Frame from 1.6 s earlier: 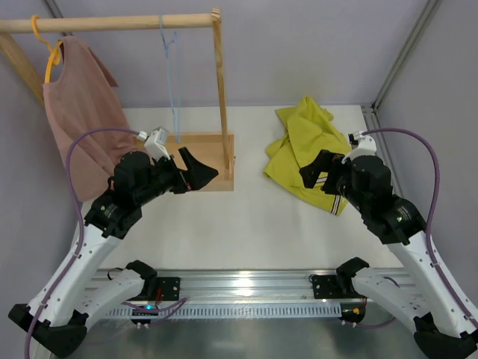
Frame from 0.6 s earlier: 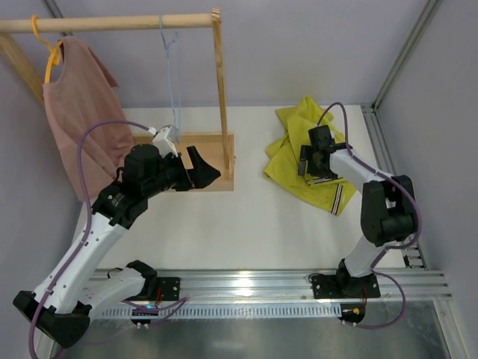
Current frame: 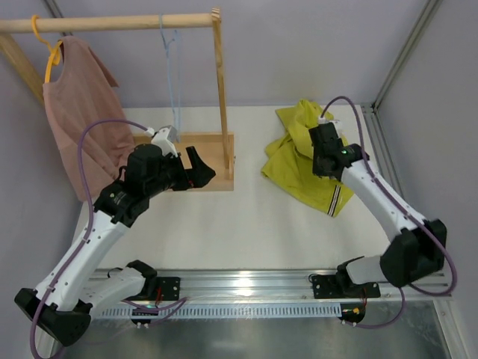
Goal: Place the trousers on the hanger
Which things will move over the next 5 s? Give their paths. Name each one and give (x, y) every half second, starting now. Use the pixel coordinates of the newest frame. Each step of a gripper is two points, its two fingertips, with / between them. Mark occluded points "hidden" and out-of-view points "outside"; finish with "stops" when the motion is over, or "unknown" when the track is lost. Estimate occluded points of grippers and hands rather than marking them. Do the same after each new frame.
yellow-green trousers: (308, 159) (313, 171) (318, 181) (320, 186) (317, 187) (312, 190) (320, 199) (326, 206) (326, 206) (321, 201) (312, 189)
robot's left gripper: (192, 175)/(215, 172) (221, 178)/(243, 179) (263, 173)/(285, 176) (269, 179)/(291, 181) (273, 181)/(273, 181) (268, 188)/(268, 188) (272, 176)/(296, 179) (270, 170)/(291, 166) (282, 171)/(296, 166) (291, 168)/(291, 168) (272, 155)/(272, 155)
robot's right gripper: (324, 171)/(324, 171) (362, 163)/(363, 163) (358, 189)/(359, 190) (361, 192)/(362, 192) (360, 191)/(361, 191) (385, 176)/(385, 176) (395, 182)/(396, 183) (411, 189)/(412, 189) (403, 190)/(403, 191) (398, 177)/(398, 178) (388, 159)/(389, 159)

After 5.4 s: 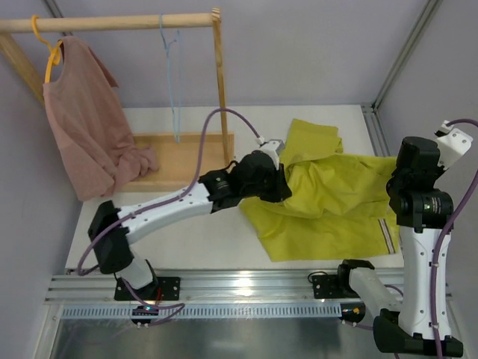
yellow-green trousers: (326, 200) (327, 206) (327, 209) (327, 209) (325, 211) (319, 215) (294, 219) (281, 211) (271, 216) stops
robot's left gripper: (289, 194)/(292, 194) (290, 152)/(310, 153) (279, 166)/(294, 165) (283, 163)/(298, 161) (297, 168)/(297, 168) (293, 169)/(293, 169) (236, 191)/(236, 191) (180, 197)/(180, 197) (166, 201)/(190, 194) (164, 192)/(181, 177) (182, 190)/(194, 175)
robot's right gripper: (418, 171)/(419, 171) (396, 198)/(397, 198) (376, 199)/(377, 199) (375, 197)/(376, 198) (373, 196)/(374, 196) (389, 184)/(390, 185) (399, 176)/(399, 177) (414, 182)/(415, 183) (408, 179)/(408, 179) (392, 173)/(393, 174) (391, 174)/(392, 174)

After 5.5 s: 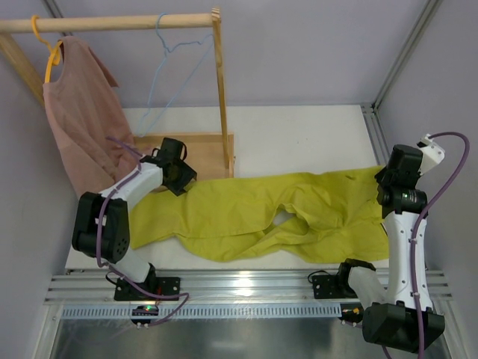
yellow-green trousers: (269, 215) (269, 215) (268, 214) (267, 212) (265, 212) (262, 212) (261, 212) (260, 214) (260, 217) stops
wooden clothes rack: (127, 101) (127, 101) (127, 101) (127, 101) (127, 101) (127, 101) (127, 101) (133, 98) (139, 99) stops
light blue wire hanger: (174, 75) (172, 76) (170, 78) (169, 80) (169, 80) (169, 78) (175, 75) (176, 76) (183, 90) (186, 90) (190, 86)
pink t-shirt: (91, 123) (91, 123) (91, 123) (91, 123) (91, 123) (91, 123) (86, 122) (86, 114) (92, 105) (93, 104) (96, 106)
orange plastic hanger: (57, 51) (57, 51) (57, 51) (57, 51) (57, 51) (57, 51) (56, 51) (63, 44) (72, 41) stops
robot's left gripper: (186, 190)/(195, 180) (192, 185)/(192, 185) (188, 184)/(188, 184) (178, 174)/(178, 174) (188, 163)/(191, 161) (164, 176)/(181, 163) (153, 184)/(164, 167) (153, 183)/(153, 182) (149, 183)/(149, 182) (150, 184)/(151, 182) (156, 183)/(156, 182)
robot's right gripper: (391, 175)/(391, 175) (392, 175)/(392, 175) (397, 180)/(397, 181) (415, 185)/(416, 186) (408, 177)/(408, 177) (383, 167)/(384, 167) (380, 165)/(380, 165) (384, 167)/(384, 167) (393, 168)/(394, 168) (376, 165)/(376, 165) (362, 164)/(362, 164)

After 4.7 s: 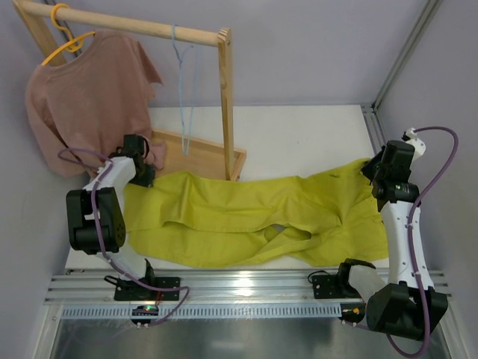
wooden clothes rack: (141, 98) (141, 98) (138, 100) (136, 104) stops
pink t-shirt: (93, 105) (96, 110) (92, 117) (88, 121) (86, 123) stops
orange plastic hanger: (73, 41) (73, 45) (67, 52) (63, 58) (61, 62) stops
robot's left gripper: (153, 183)/(153, 182) (157, 184)/(157, 182) (158, 188)/(159, 186) (156, 198)/(156, 190) (156, 191)/(157, 182) (158, 194)/(161, 185) (160, 199)/(163, 190) (160, 199)/(162, 193) (160, 195)/(160, 195) (156, 183)/(156, 183) (149, 166)/(149, 166)
robot's right gripper: (368, 165)/(369, 165) (361, 164)/(362, 164) (361, 164)/(362, 164) (363, 166)/(364, 166) (363, 169)/(364, 169) (337, 168)/(338, 168) (341, 168)/(342, 168) (343, 168)/(344, 168) (349, 170)/(350, 170) (377, 172)/(377, 172) (398, 175)/(399, 175)

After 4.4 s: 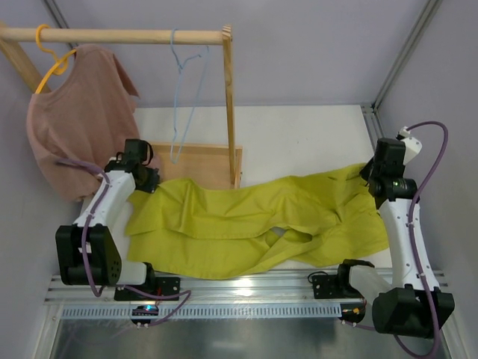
yellow-green trousers: (257, 224) (259, 220) (261, 217) (261, 215) (261, 215) (264, 214) (268, 213) stops
light blue wire hanger: (187, 94) (185, 93) (184, 92) (183, 92) (182, 92) (182, 92) (183, 91) (184, 89) (184, 88) (182, 86) (183, 81)
robot's left gripper: (157, 185)/(157, 185) (149, 167)/(149, 167) (149, 162)/(149, 162) (143, 161)/(144, 160) (147, 159)/(155, 146) (161, 155)/(170, 140) (174, 162)/(183, 148) (174, 162)/(184, 148) (178, 159)/(187, 145) (180, 160)/(189, 146) (182, 157)/(191, 144)
robot's right gripper: (372, 171)/(372, 171) (398, 175)/(398, 176) (398, 171)/(398, 171) (400, 160)/(401, 161) (341, 136)/(354, 142) (288, 143)/(296, 146) (233, 148)/(237, 149) (227, 140)/(231, 142) (222, 141)/(234, 140) (225, 127)/(234, 125) (228, 122)/(234, 121)

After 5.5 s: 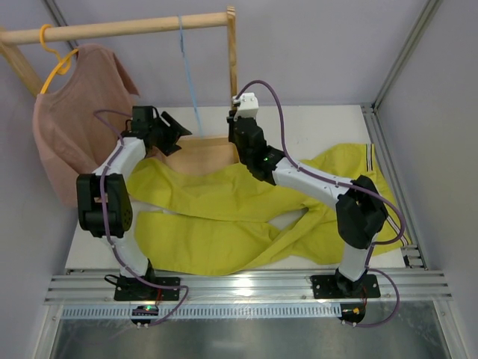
light blue wire hanger: (190, 76) (192, 78) (195, 80) (199, 80) (201, 81) (202, 81) (201, 82) stops
robot's left gripper: (182, 147)/(191, 134) (182, 136)/(191, 123) (174, 150)/(185, 136) (165, 166)/(178, 152) (142, 180)/(155, 166) (134, 184)/(147, 170) (134, 184)/(146, 169) (140, 197)/(151, 183) (146, 231)/(152, 214) (146, 248)/(152, 230) (134, 242)/(138, 221)
robot's right gripper: (234, 120)/(239, 119) (237, 119)/(242, 119) (252, 133)/(260, 133) (307, 146)/(317, 152) (329, 156)/(337, 164) (336, 157)/(343, 164) (346, 149)/(353, 156) (344, 145)/(351, 153) (342, 165)/(350, 173) (335, 171)/(344, 177) (281, 205)/(289, 202)

